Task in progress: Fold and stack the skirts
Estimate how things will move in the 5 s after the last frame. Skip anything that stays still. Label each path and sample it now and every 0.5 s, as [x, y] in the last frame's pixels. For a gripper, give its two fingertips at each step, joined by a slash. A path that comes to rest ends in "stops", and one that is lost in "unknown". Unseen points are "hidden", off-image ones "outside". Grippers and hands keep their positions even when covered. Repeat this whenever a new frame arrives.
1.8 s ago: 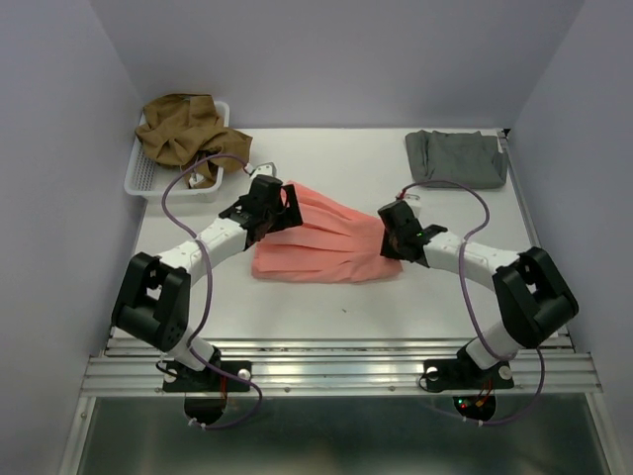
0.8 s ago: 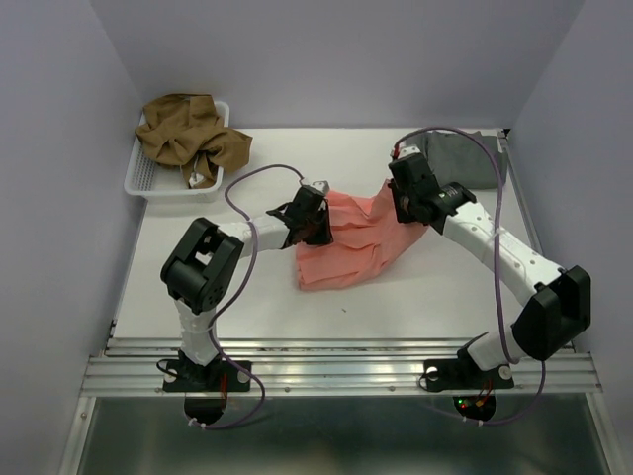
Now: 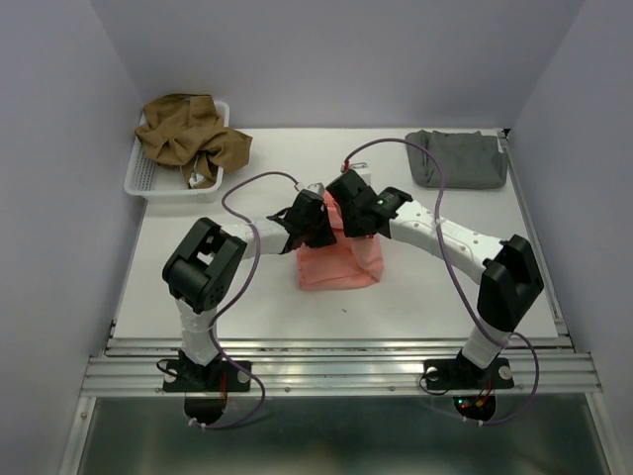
robot's left gripper: [333, 241]/[336, 240] [328, 236]/[331, 235] [306, 234]/[309, 233] [309, 241]/[311, 241] [311, 240]/[312, 240] [306, 240]/[308, 240] [280, 225]/[296, 219] [314, 210]/[344, 208] [313, 253]/[342, 254] [306, 228]/[335, 227] [320, 200]/[348, 204]
robot's right gripper: [351, 228]/[356, 227] [344, 233]/[349, 233] [343, 233]/[348, 233] [338, 229]/[343, 229] [325, 230]/[330, 231] [305, 230]/[322, 229] [302, 200]/[335, 197] [339, 182]/[368, 185] [321, 211]/[345, 215] [342, 227]/[365, 235] [352, 220]/[375, 229]

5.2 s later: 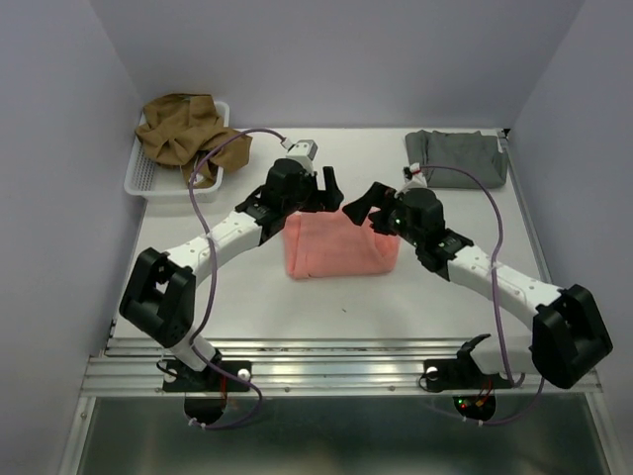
pink pleated skirt: [340, 242] [340, 242] [340, 242] [340, 242] [340, 242] [340, 242] [340, 242] [340, 241] [340, 235] [347, 223] [363, 193]
robot's left gripper: [314, 195]/[342, 196] [310, 217]/[337, 216] [311, 220]/[337, 219] [303, 188]/[332, 187] [285, 211]/[315, 209] [285, 215]/[315, 212] [285, 219]/[314, 216] [285, 219]/[314, 216] [284, 219]/[314, 216] [273, 214]/[303, 210] [257, 213]/[288, 206]
robot's right gripper: [343, 207]/[367, 214] [335, 213]/[358, 222] [342, 211]/[364, 222] [362, 197]/[389, 203] [372, 235]/[400, 237] [366, 239]/[395, 238] [367, 242]/[397, 241] [366, 240]/[396, 241] [371, 234]/[375, 234] [378, 213]/[383, 212] [394, 163]/[398, 162]

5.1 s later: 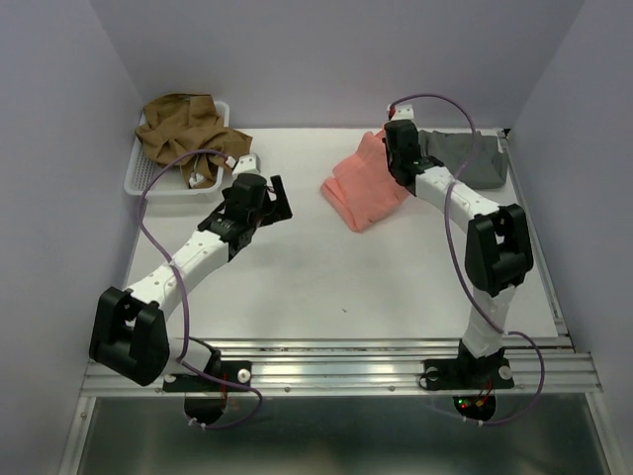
pink pleated skirt: [368, 182] [399, 152] [409, 132] [424, 134] [444, 145] [453, 150] [457, 153] stops
brown pleated skirt: [191, 138] [191, 138] [191, 138] [191, 138] [191, 138] [191, 138] [191, 138] [191, 138] [191, 138] [190, 134] [225, 159]
robot's left gripper: [255, 212]/[286, 205] [256, 201]/[287, 194] [261, 201]/[292, 194] [263, 201]/[293, 194] [267, 204]/[297, 198] [271, 205]/[301, 199] [272, 203]/[302, 198] [245, 169]/[277, 160] [182, 137]/[209, 123] [202, 149]/[202, 149] [196, 66]/[196, 66]
robot's right gripper: [401, 157]/[406, 156] [428, 126]/[433, 126] [437, 104]/[441, 104] [449, 108]/[453, 108] [488, 130]/[492, 131] [490, 163]/[503, 168] [490, 134]/[522, 143] [449, 144]/[480, 150] [434, 179]/[461, 187] [431, 184]/[459, 192] [434, 186]/[461, 195]

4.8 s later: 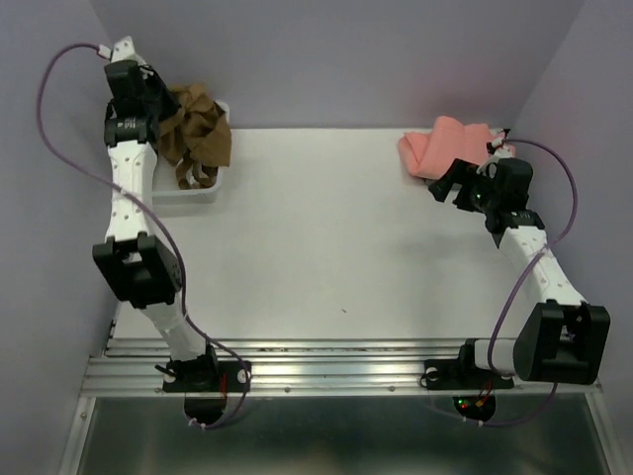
brown pleated skirt: [189, 132] [299, 213] [351, 232] [352, 217] [348, 215] [346, 213] [346, 213] [346, 213] [354, 215] [361, 216] [363, 215]
robot's left gripper: [176, 97]/[176, 97] [311, 99]/[311, 99] [295, 148]/[306, 146] [258, 217]/[289, 208] [247, 239]/[277, 228] [237, 256]/[266, 242] [236, 252]/[265, 237] [237, 249]/[266, 234] [262, 248]/[290, 238] [290, 251]/[318, 243] [282, 244]/[311, 235]
robot's right gripper: [429, 186]/[455, 193] [476, 185]/[500, 207] [464, 191]/[490, 211] [406, 212]/[436, 218] [333, 271]/[363, 261] [311, 263]/[341, 254] [325, 268]/[334, 265] [329, 266]/[329, 266] [360, 178]/[360, 178] [368, 167]/[368, 167] [374, 160]/[374, 160]

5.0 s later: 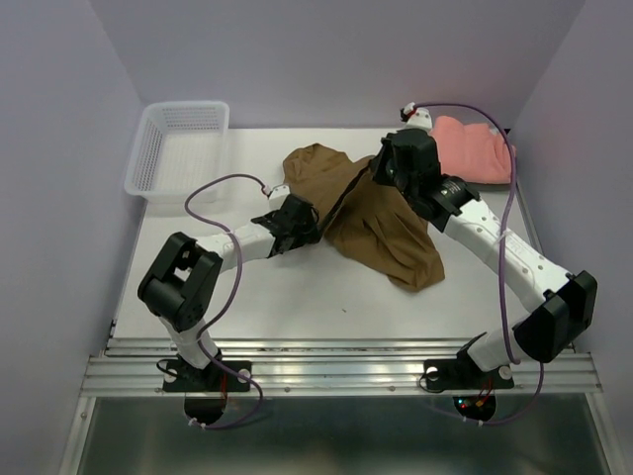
brown pleated skirt: [363, 215] [365, 212] [366, 212] [326, 175] [326, 194] [343, 155] [343, 158] [339, 186] [345, 187] [350, 189] [353, 239]
robot's left gripper: [282, 244]/[311, 235] [258, 232]/[284, 221] [280, 215]/[280, 215] [252, 126]/[252, 126] [222, 104]/[222, 104] [261, 99]/[261, 99] [264, 85]/[264, 85] [270, 253]/[270, 253] [278, 273]/[278, 273] [273, 154]/[273, 154] [230, 157]/[230, 157]
robot's right gripper: [374, 160]/[374, 160] [382, 159]/[382, 159] [385, 165]/[385, 165] [416, 140]/[416, 140] [444, 120]/[444, 120] [420, 111]/[420, 111] [436, 94]/[436, 94] [408, 258]/[408, 258] [413, 285]/[413, 285] [447, 168]/[447, 168] [488, 162]/[488, 162]

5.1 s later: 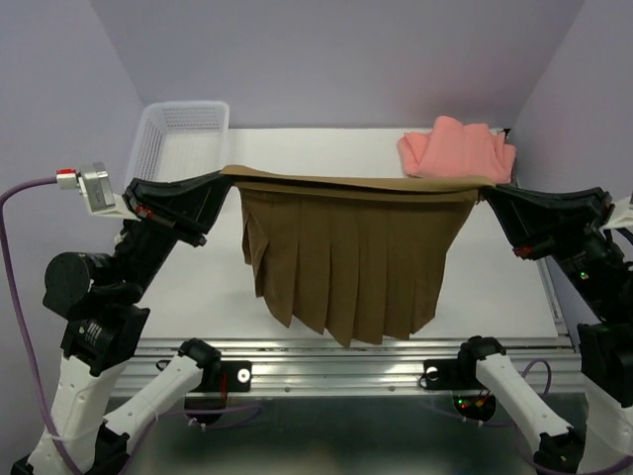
brown pleated skirt: [354, 251] [339, 238] [340, 151] [344, 108] [338, 160] [335, 141] [336, 118] [335, 161] [334, 203] [340, 238] [347, 277]
robot's left gripper: [227, 167]/[227, 167] [260, 138]/[260, 138] [263, 54]/[263, 54] [254, 66]/[254, 66] [229, 61]/[229, 61] [254, 45]/[254, 45] [259, 145]/[259, 145] [280, 244]/[280, 244] [283, 262]/[283, 262] [269, 206]/[269, 206] [229, 204]/[229, 204]
robot's right gripper: [494, 177]/[494, 177] [446, 148]/[446, 148] [434, 64]/[434, 64] [442, 64]/[442, 64] [461, 66]/[461, 66] [418, 63]/[418, 63] [409, 148]/[409, 148] [411, 245]/[411, 245] [413, 267]/[413, 267] [432, 207]/[432, 207] [480, 194]/[480, 194]

